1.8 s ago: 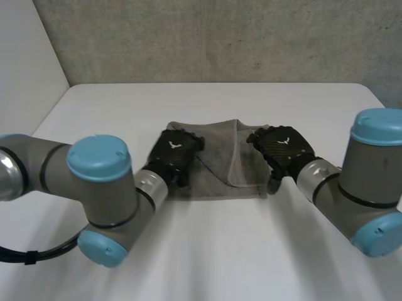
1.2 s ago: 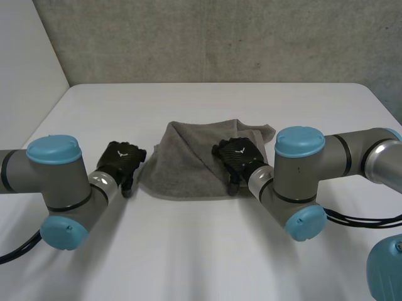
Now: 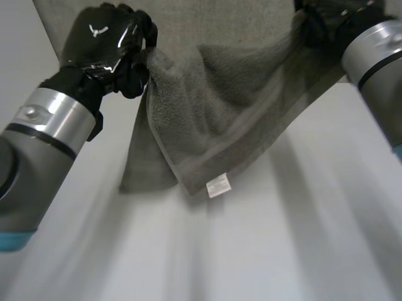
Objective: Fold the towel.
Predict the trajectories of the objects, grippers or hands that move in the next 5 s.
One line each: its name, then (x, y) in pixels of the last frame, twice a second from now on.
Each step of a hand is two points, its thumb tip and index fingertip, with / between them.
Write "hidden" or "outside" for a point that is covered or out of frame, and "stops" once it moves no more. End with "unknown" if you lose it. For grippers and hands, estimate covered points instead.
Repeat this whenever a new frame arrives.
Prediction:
gray towel: (215, 112) (223, 151) (231, 191) (231, 191) (231, 191) (232, 188) (231, 182) (231, 178) (216, 166) (200, 139) (195, 134)
left robot hand: (139, 74)/(151, 50) (159, 119)/(175, 73) (178, 164)/(199, 96) (190, 278)/(219, 204) (198, 280)/(221, 220) (199, 249)/(216, 205) (169, 207)/(179, 171) (159, 198)/(168, 163) (144, 159)/(149, 128) (117, 133)/(122, 107) (94, 140)/(100, 118)
right robot hand: (307, 34)/(299, 14) (299, 87)/(285, 49) (291, 140)/(271, 85) (286, 246)/(260, 184) (277, 265)/(252, 210) (270, 251)/(247, 209) (266, 254)/(244, 207) (265, 249)/(245, 209) (279, 189)/(259, 153) (287, 156)/(263, 125) (291, 165)/(267, 129)

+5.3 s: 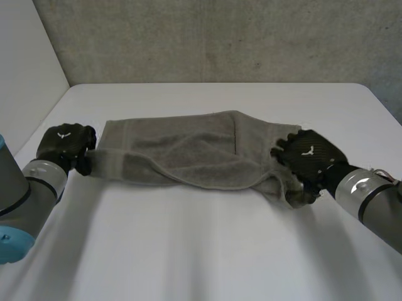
gray towel: (200, 154) (206, 160) (206, 160) (206, 160) (206, 160) (206, 160) (206, 160) (206, 160) (205, 159) (203, 156) (185, 51)
left robot hand: (86, 171)/(92, 148) (82, 167)/(87, 145) (82, 169)/(87, 147) (83, 169)/(87, 147) (83, 170)/(88, 148) (83, 170)/(88, 148) (83, 171)/(88, 149) (83, 170)/(88, 148) (83, 168)/(88, 146) (82, 162)/(87, 141) (58, 26)/(60, 2)
right robot hand: (291, 199)/(274, 152) (307, 247)/(285, 192) (303, 243)/(283, 196) (302, 233)/(285, 193) (305, 242)/(283, 190) (301, 236)/(281, 188) (296, 230)/(278, 186) (282, 225)/(266, 178) (270, 214)/(259, 167) (278, 186)/(269, 164) (310, 25)/(304, 2)

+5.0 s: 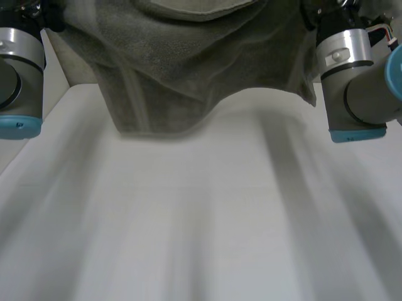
gray towel: (185, 51) (184, 127) (197, 152) (205, 177) (214, 179) (218, 172) (218, 172) (226, 173) (243, 175) (245, 178) (224, 183)
left robot hand: (58, 26)/(60, 2) (62, 107)/(66, 84) (39, 115)/(46, 94) (57, 137)/(64, 121) (72, 148)/(77, 127) (101, 163)/(100, 114) (96, 161)/(99, 102) (105, 177)/(110, 117) (106, 168)/(109, 107) (113, 158)/(116, 94) (131, 164)/(136, 100)
right robot hand: (310, 25)/(304, 2) (315, 138)/(291, 113) (343, 161)/(313, 134) (337, 190)/(312, 166) (339, 179)/(313, 156) (322, 158)/(298, 125) (340, 166)/(318, 117) (356, 192)/(338, 160) (341, 161)/(326, 136) (286, 142)/(264, 108) (261, 186)/(234, 147)

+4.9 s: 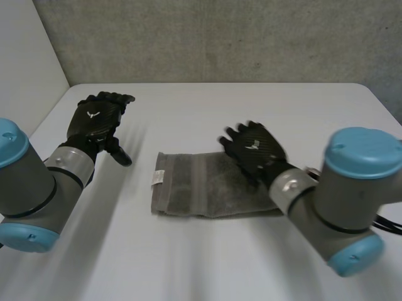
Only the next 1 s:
gray towel: (224, 184) (224, 182) (192, 185)
left robot hand: (129, 163)/(133, 99) (138, 170)/(145, 106) (130, 154)/(133, 85)
right robot hand: (252, 182)/(222, 140) (296, 203)/(281, 175) (157, 230)/(137, 212)

